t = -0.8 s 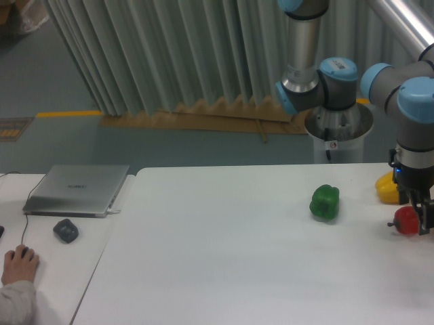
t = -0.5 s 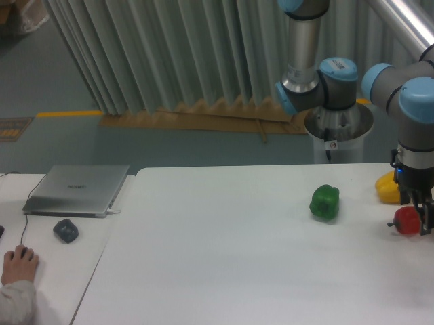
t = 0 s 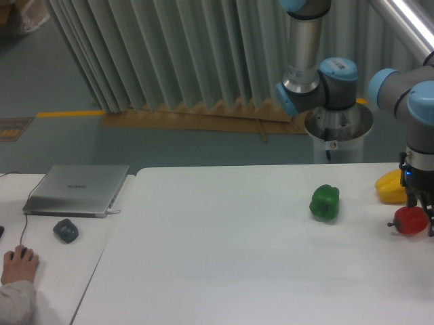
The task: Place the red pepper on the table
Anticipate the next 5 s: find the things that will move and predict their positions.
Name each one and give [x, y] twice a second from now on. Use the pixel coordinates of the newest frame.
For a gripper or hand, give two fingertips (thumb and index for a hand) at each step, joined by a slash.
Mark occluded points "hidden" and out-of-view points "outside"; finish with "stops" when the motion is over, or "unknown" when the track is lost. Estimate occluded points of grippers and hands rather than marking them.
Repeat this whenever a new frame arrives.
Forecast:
human hand: [6, 255]/[18, 246] [6, 255]/[18, 246] [6, 255]/[19, 245] [7, 255]/[19, 245] [7, 255]/[19, 245] [7, 254]/[19, 245] [7, 253]/[20, 245] [16, 272]/[28, 261] [26, 290]/[37, 277] [27, 295]/[38, 281] [27, 295]/[37, 282]
gripper: [426, 239]/[406, 210] [431, 238]/[409, 210] [429, 238]/[408, 209] [433, 234]/[411, 206] [420, 233]/[402, 203] [412, 235]/[395, 205] [413, 236]/[397, 206] [417, 231]/[408, 216] [416, 227]/[411, 219] [416, 239]/[400, 209] [413, 234]/[404, 216]

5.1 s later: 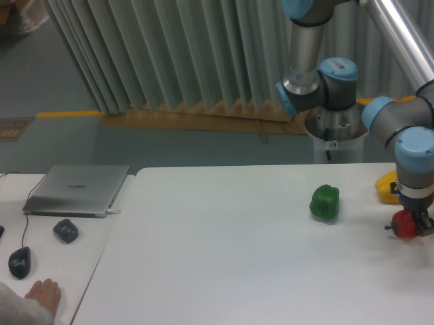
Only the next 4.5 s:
red pepper: [406, 224] [414, 213] hidden hidden hidden hidden hidden hidden hidden hidden
human hand: [27, 295]/[37, 282] [27, 295]/[37, 282] [27, 295]/[37, 282] [28, 294]/[38, 282] [28, 293]/[39, 282] [12, 278]/[21, 258] [4, 271]/[11, 250] stops
gripper: [412, 232]/[405, 218] [420, 224]/[412, 210] outside outside outside outside outside outside outside outside/[426, 199]

